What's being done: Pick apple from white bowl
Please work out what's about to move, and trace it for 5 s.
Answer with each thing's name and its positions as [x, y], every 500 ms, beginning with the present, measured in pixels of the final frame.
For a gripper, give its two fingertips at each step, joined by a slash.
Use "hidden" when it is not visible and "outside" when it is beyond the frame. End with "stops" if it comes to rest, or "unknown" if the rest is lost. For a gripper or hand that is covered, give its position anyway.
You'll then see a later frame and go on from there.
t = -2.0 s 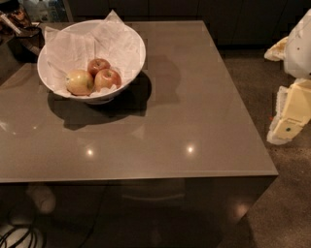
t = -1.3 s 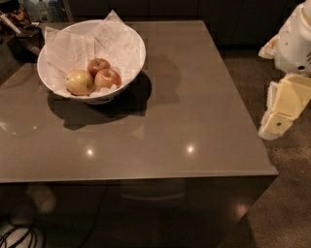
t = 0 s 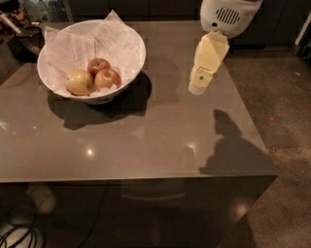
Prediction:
robot gripper with yellow fingers: [195, 92]/[209, 32] [188, 89]/[202, 31] [165, 84]/[177, 29] [148, 81]/[157, 28] [142, 78]/[155, 27] [127, 73]/[142, 29] [116, 69]/[131, 31] [111, 68]/[128, 33] [105, 67]/[124, 37] [99, 67]/[122, 41] [93, 68]/[120, 46]

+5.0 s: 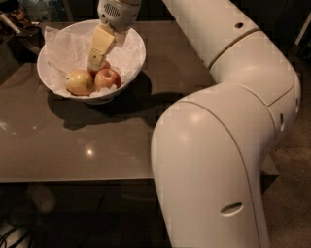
robot gripper with yellow fingers: [93, 68]/[120, 46] [91, 70]/[119, 50] [90, 73]/[120, 55] [92, 75]/[121, 58] [93, 77]/[121, 61] [94, 80]/[122, 64] [93, 82]/[123, 64] [92, 83]/[121, 64] [92, 84]/[118, 65] [93, 86]/[117, 67] [95, 90]/[120, 71]

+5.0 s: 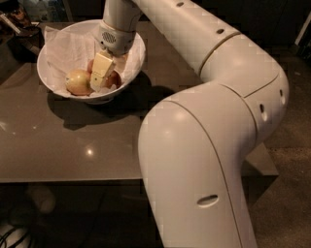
large red apple: [108, 81] [108, 81] [108, 81] [108, 81] [107, 81] [106, 81] [106, 81] [105, 80] [104, 78] [104, 74] [105, 69]
robot gripper with yellow fingers: [95, 90]/[120, 71] [95, 90]/[119, 72] [96, 91]/[119, 74] [98, 91]/[118, 75] [101, 91]/[116, 74] [102, 92]/[114, 74] [102, 92]/[114, 74] [99, 89]/[112, 72] [98, 87]/[111, 70] [99, 83]/[112, 65] [100, 78]/[114, 61]

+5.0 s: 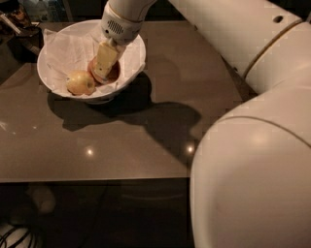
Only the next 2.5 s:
large red apple: [105, 69] [106, 67] [106, 67] [103, 64] [96, 57] [91, 53]
robot gripper with yellow fingers: [100, 78]/[114, 61] [100, 76]/[115, 58] [100, 76]/[115, 58] [97, 72]/[111, 54] [92, 64]/[104, 48] [87, 59]/[99, 44]

